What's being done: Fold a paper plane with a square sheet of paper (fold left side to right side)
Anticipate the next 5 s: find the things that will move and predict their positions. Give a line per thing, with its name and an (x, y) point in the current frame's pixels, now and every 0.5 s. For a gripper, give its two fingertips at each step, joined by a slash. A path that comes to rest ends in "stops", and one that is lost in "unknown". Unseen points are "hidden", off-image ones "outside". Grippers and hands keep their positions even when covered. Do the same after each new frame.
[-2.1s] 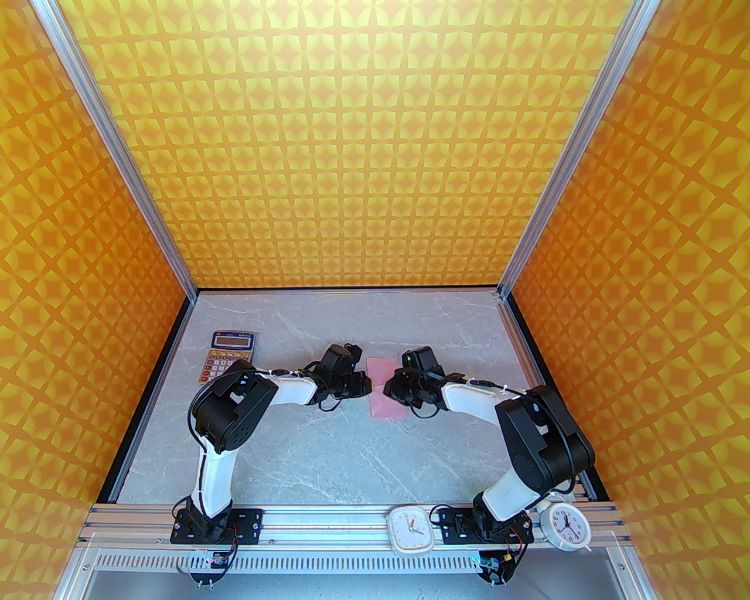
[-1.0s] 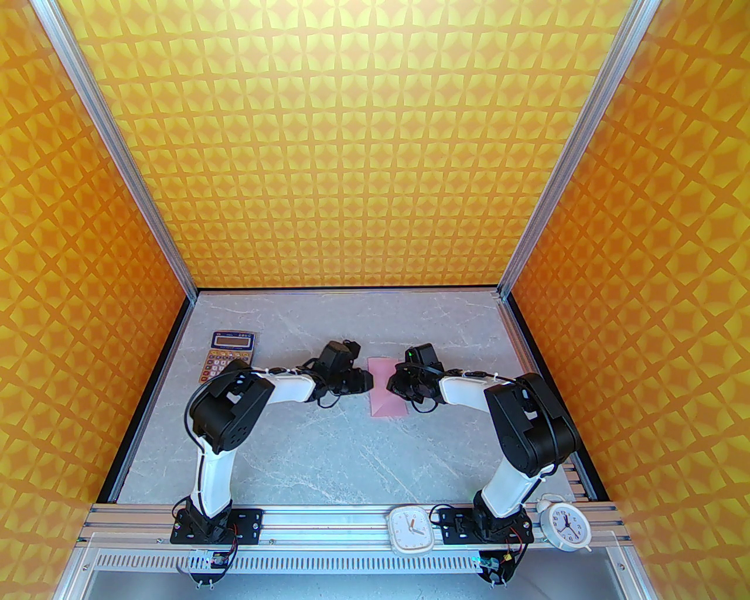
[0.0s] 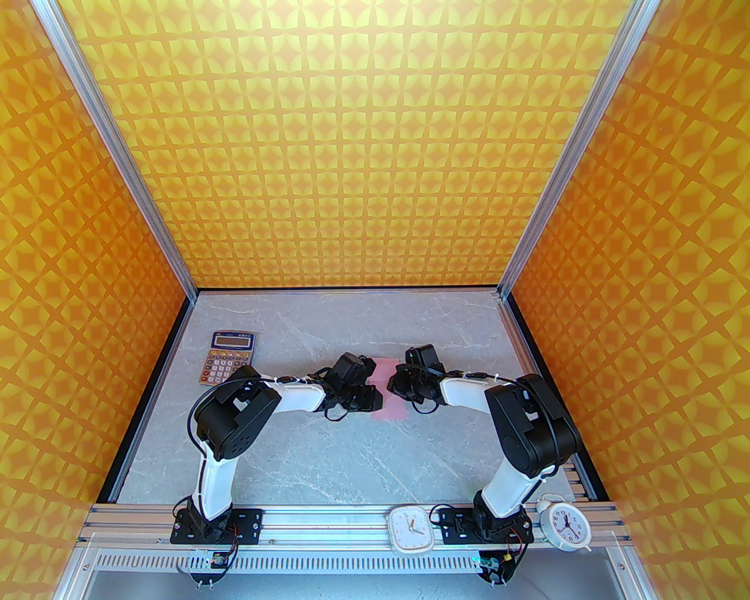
left gripper: (382, 400)/(382, 407) (383, 400)/(383, 407) (384, 400)/(384, 407) (386, 400)/(386, 407) (386, 400)/(386, 407) (386, 400)/(386, 407) (386, 400)/(386, 407) (389, 397)/(389, 404) (390, 400)/(390, 407) (388, 386)/(388, 393) (386, 373)/(386, 380)
right gripper: (387, 386)/(387, 390) (388, 387)/(388, 392) (390, 389)/(390, 393) (391, 390)/(391, 395) (403, 387)/(403, 391) (414, 386)/(414, 390) (394, 394)/(394, 398) stops

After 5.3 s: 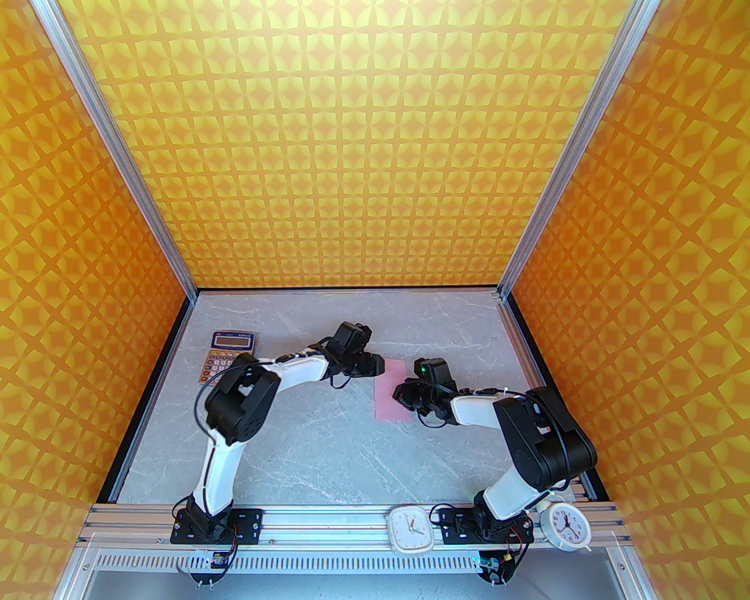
pink paper: (391, 390) (391, 390) (391, 390) (370, 379) (350, 368) (332, 362) (330, 373) (342, 382) stops
left gripper: (384, 364)/(384, 371) (389, 364)/(389, 371) (384, 377)/(384, 384) (368, 372)/(368, 379) (353, 366)/(352, 373) (347, 363)/(346, 368) (378, 368)/(375, 374) (379, 387)/(376, 393) (352, 381)/(351, 387) (332, 378)/(332, 385) (339, 386)/(339, 392)
right gripper: (393, 394)/(393, 398) (393, 394)/(393, 398) (393, 394)/(393, 398) (398, 382)/(397, 387) (403, 369)/(402, 375) (409, 360)/(407, 366) (416, 361)/(415, 367) (415, 366)/(414, 371) (380, 372)/(379, 377) (351, 378)/(351, 382) (351, 380)/(351, 384)

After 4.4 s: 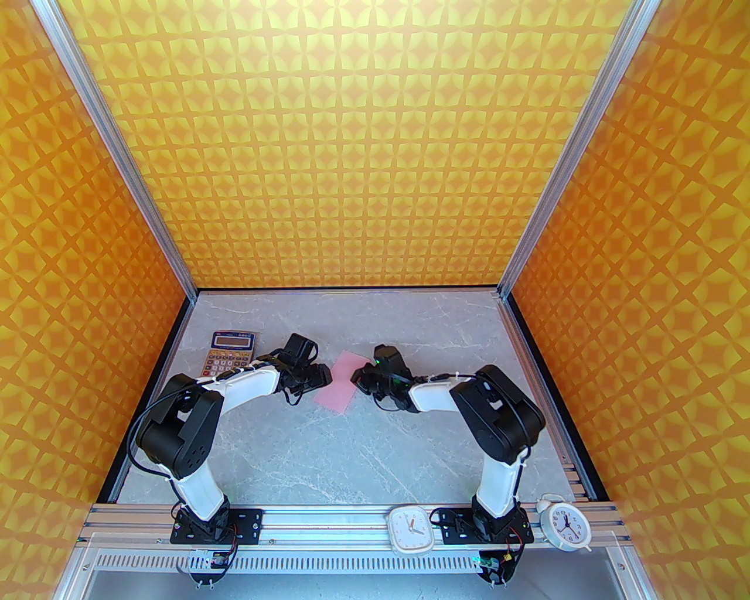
left gripper: (330, 376)/(330, 383) (338, 384)/(338, 390) (343, 390)/(343, 396) (341, 388)/(341, 395) (338, 390)/(338, 396) (342, 393)/(342, 398) (345, 396)/(345, 401) (345, 393)/(345, 399) (344, 390)/(344, 395) (344, 386)/(344, 391) (346, 382)/(346, 388)

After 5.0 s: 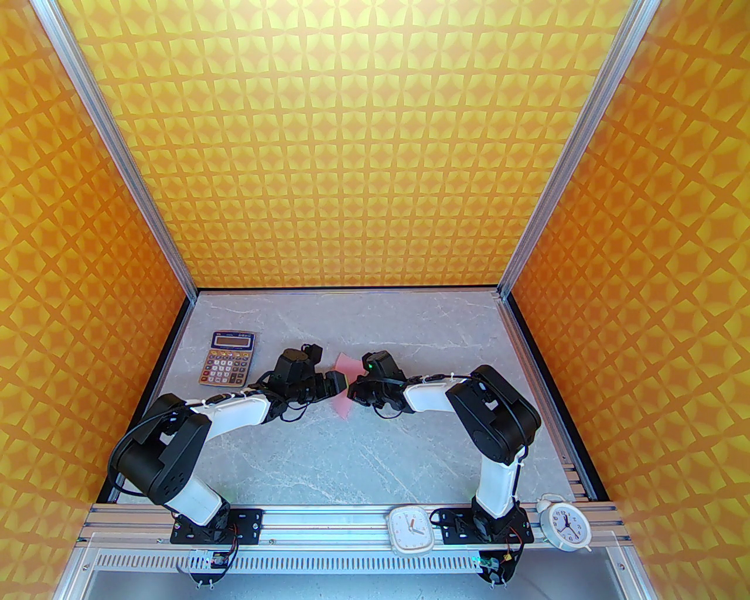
right gripper: (348, 391)/(348, 396) (348, 391)/(348, 396) (348, 391)/(348, 396) (348, 391)/(348, 396) (350, 392)/(350, 397) (352, 393)/(352, 398) (354, 394)/(354, 398) (363, 393)/(363, 398) stops

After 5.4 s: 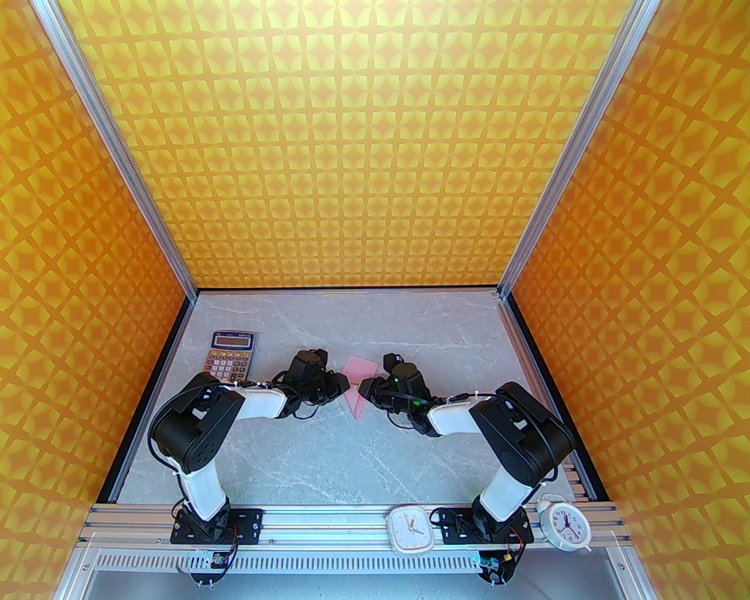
left gripper: (349, 384)/(349, 389) (349, 386)/(349, 390) (352, 391)/(352, 397) (355, 396)/(355, 402) (358, 399)/(358, 405) (359, 401)/(359, 407) (359, 401)/(359, 407) (359, 401)/(359, 407) (360, 402)/(360, 408) (361, 405)/(361, 411) (364, 409)/(364, 416)

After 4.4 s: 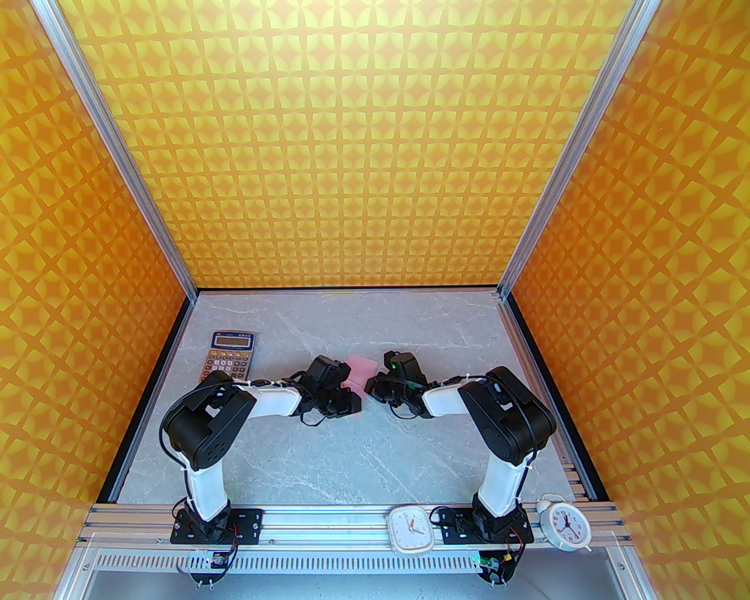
left gripper: (361, 404)/(361, 410) (363, 408)/(363, 415) (366, 412)/(366, 420) (353, 383)/(353, 389) stops
right gripper: (364, 387)/(364, 391) (364, 387)/(364, 391) (364, 387)/(364, 391) (364, 387)/(364, 391) (364, 387)/(364, 391) (364, 387)/(364, 391) (364, 387)/(364, 391) (365, 387)/(365, 392) (356, 394)/(356, 399) (348, 400)/(348, 404) (350, 400)/(350, 405)

